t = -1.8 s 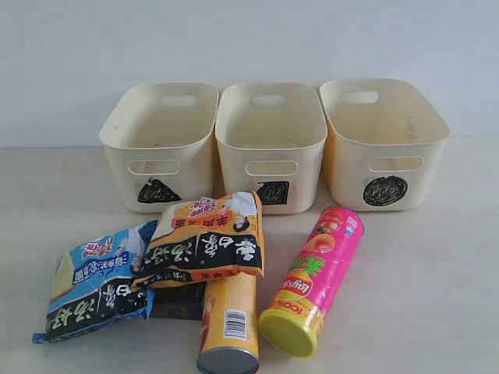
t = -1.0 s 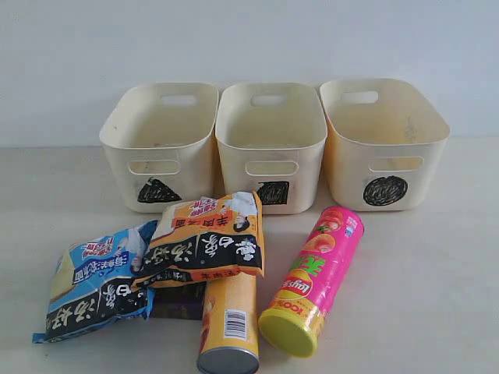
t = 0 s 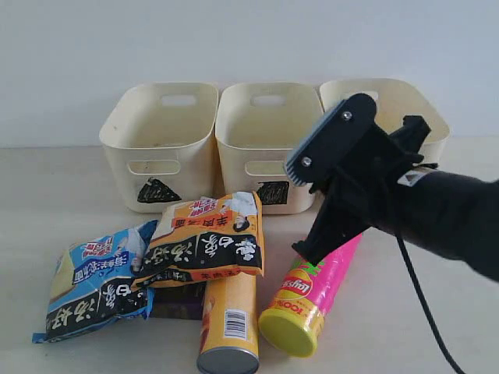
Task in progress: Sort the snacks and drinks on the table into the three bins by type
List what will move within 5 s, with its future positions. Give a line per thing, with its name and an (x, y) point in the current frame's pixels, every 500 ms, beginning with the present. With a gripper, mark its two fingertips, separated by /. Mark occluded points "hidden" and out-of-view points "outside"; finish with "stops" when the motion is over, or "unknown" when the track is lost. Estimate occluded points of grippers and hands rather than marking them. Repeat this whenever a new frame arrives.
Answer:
orange noodle packet: (203, 240) (203, 240) (203, 240) (203, 240) (203, 240) (205, 237) (200, 229) (188, 188) (259, 107) (353, 62) (423, 43)
yellow chip can: (230, 291) (230, 291) (230, 291) (235, 291) (240, 291) hidden (242, 290) stops
pink chip can: (313, 280) (313, 280) (313, 280) (324, 283) (334, 286) (327, 284) stops
robot's right gripper: (314, 171)/(314, 171) (256, 215)/(256, 215) (194, 321)/(197, 249) (180, 305)/(179, 232) (183, 286)/(183, 218) (188, 273)/(185, 234) (184, 245)/(181, 221) (167, 208)/(164, 183) (216, 108)/(220, 77) (353, 59)/(363, 32) (388, 38)/(407, 20)

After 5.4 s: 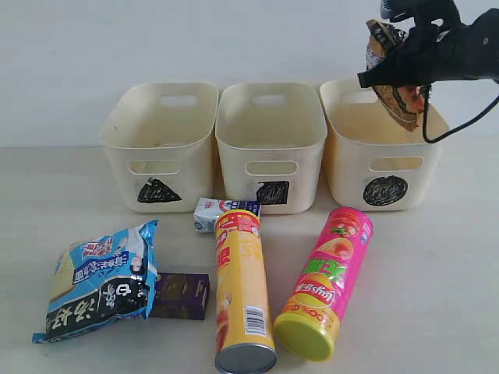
orange noodle packet: (398, 76) (380, 132) (391, 134) stops
robot's right gripper: (382, 65)/(401, 58) (359, 84)/(401, 74) (360, 91)/(398, 79) (388, 53)/(389, 53) (277, 112)/(277, 112) (159, 219)/(159, 219) (100, 355)/(98, 283) (58, 346)/(57, 292) (50, 303)/(61, 248) (106, 349)/(84, 284) (121, 322)/(100, 263)

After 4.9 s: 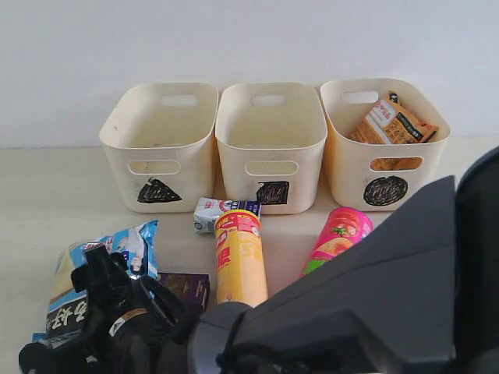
blue noodle packet: (100, 282) (101, 279) (176, 209) (251, 138) (325, 73) (380, 46) (366, 82) (360, 111) (346, 123) stops
robot's right gripper: (112, 332)/(90, 272) (127, 308)/(109, 253) (115, 278)/(108, 256) (197, 185)/(196, 159) (355, 100)/(359, 75) (401, 64)/(408, 43) (387, 92)/(393, 73) (385, 103)/(401, 59) (388, 58)/(411, 19) (315, 79)/(315, 79) (365, 199)/(365, 199)

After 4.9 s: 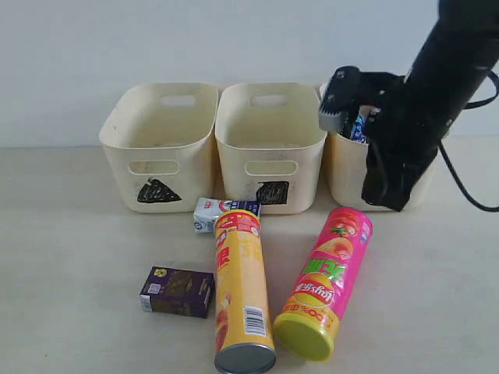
purple drink carton: (178, 292) (178, 292) (178, 292) (178, 292) (178, 292) (175, 286) (181, 223) (249, 105) (279, 87) (267, 160) (267, 160)
robot's right gripper: (366, 194)/(366, 194) (219, 234)/(222, 227) (159, 306)/(177, 252) (162, 307)/(178, 254) (170, 311)/(182, 266) (178, 313)/(185, 284) (160, 258)/(170, 226) (273, 79)/(298, 62) (272, 100)/(292, 86) (263, 107)/(291, 89) (269, 117)/(294, 95)

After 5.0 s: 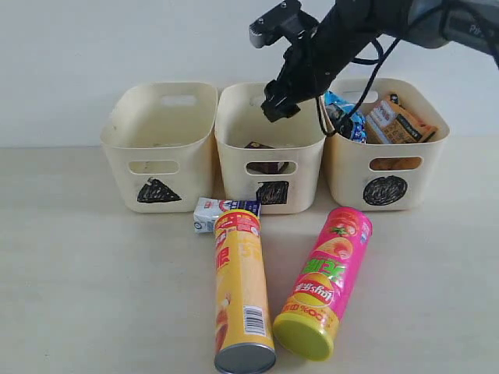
white and blue milk carton: (227, 216) (227, 216) (227, 216) (227, 216) (227, 216) (227, 216) (227, 216) (227, 216) (228, 214) (229, 213) (209, 204)
yellow chip can: (242, 290) (242, 290) (242, 290) (242, 290) (242, 290) (242, 290) (242, 290) (248, 290) (257, 289) (258, 289) (250, 306)
pink chip can: (325, 283) (325, 283) (325, 283) (325, 283) (325, 283) (325, 283) (325, 283) (330, 284) (339, 288) (340, 288) (330, 285)
robot's right gripper: (269, 117)/(294, 95) (240, 154)/(253, 133) (192, 206)/(200, 174) (202, 225)/(207, 183) (205, 225)/(210, 184) (189, 218)/(194, 174) (193, 237)/(199, 193) (204, 241)/(207, 197) (216, 239)/(216, 196) (220, 231)/(220, 204) (204, 231)/(204, 202)

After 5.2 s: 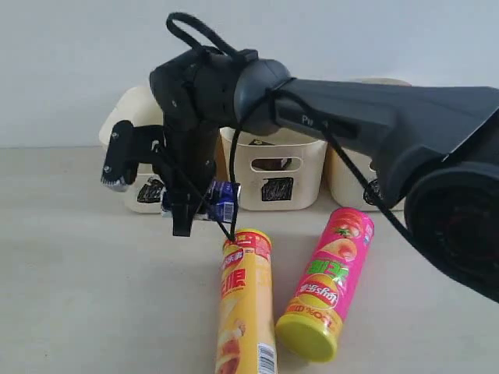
white and blue milk carton: (200, 200) (241, 136) (281, 73) (283, 91) (280, 142) (276, 164) stops
robot's right gripper: (186, 218)/(189, 188) (185, 118)/(209, 88) (265, 37)/(296, 26) (267, 72)/(293, 64) (261, 83)/(295, 72) (289, 85)/(315, 75) (408, 106)/(408, 106) outside outside outside outside

